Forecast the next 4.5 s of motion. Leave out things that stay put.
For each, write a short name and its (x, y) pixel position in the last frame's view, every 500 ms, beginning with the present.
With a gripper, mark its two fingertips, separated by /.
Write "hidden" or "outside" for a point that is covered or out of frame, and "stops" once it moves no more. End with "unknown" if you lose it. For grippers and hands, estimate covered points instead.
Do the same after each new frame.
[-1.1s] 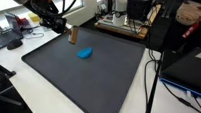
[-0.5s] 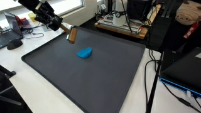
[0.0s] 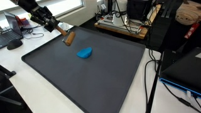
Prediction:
wooden hand roller: (66, 36) (64, 40) (62, 43) (61, 44) (63, 42) (62, 33) (61, 23) (59, 14) (56, 7) (53, 1)
gripper: (56, 24)/(53, 27) (52, 29)/(48, 33) (52, 31)/(48, 34) (52, 32)/(47, 35) (54, 30)/(50, 34) (56, 16)/(53, 21) (55, 1)/(55, 5) outside outside outside

